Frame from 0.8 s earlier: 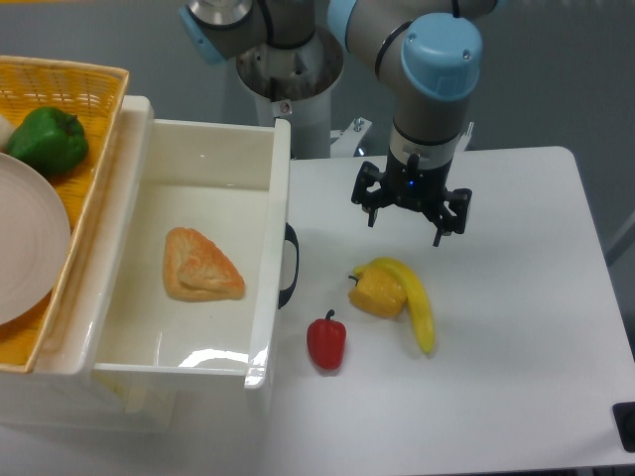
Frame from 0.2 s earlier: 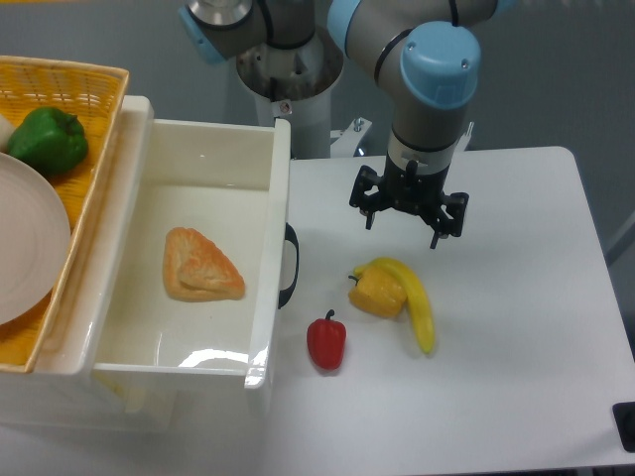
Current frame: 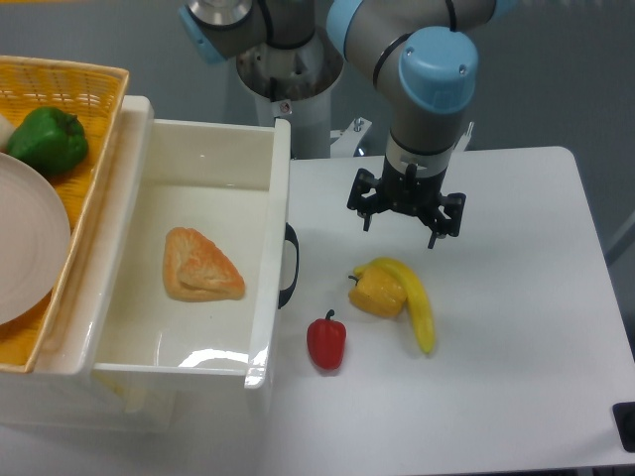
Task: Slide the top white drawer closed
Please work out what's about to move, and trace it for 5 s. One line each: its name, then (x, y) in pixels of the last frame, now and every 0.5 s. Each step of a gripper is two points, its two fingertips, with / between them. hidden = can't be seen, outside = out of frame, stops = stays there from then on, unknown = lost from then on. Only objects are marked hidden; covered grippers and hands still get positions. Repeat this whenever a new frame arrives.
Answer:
white drawer with black handle: (190, 253) (190, 253) (190, 253) (190, 253) (190, 253) (190, 253) (190, 253) (190, 253) (190, 253) (187, 251) (177, 251)
gripper: (427, 242)/(368, 226) (426, 251)/(369, 238) (426, 256)/(369, 252) (407, 274)/(353, 271) (389, 287)/(337, 282) (375, 295)/(322, 288) (370, 298)/(316, 290) (364, 299)/(311, 291) (363, 299)/(310, 290) (359, 301)/(305, 291) (355, 302)/(302, 292)

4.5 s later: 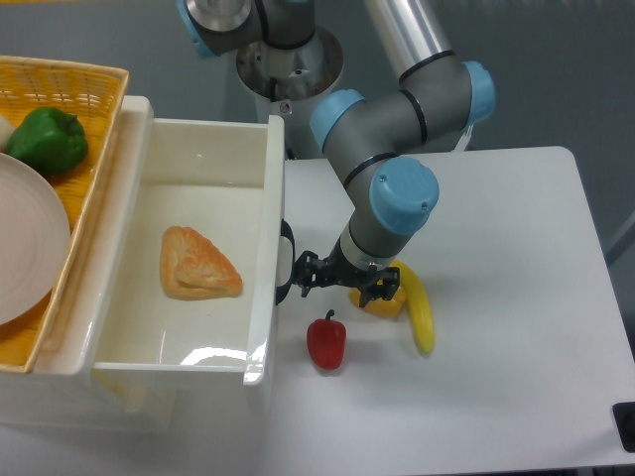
white drawer with black handle: (187, 251) (177, 251) (168, 251) (159, 251) (143, 251) (127, 251) (105, 250) (86, 248) (75, 247) (67, 247) (67, 247)
triangular golden pastry: (197, 265) (188, 264) (180, 264) (171, 264) (156, 263) (141, 263) (121, 262) (103, 260) hidden hidden hidden
gripper: (359, 301)/(305, 291) (355, 302)/(302, 292) (345, 304)/(291, 292) (335, 303)/(280, 291) (325, 304)/(271, 290) (304, 306)/(250, 290) (283, 306)/(229, 288) (267, 306)/(213, 286) (254, 306)/(200, 284) (248, 306)/(194, 284) (273, 312)/(218, 291)

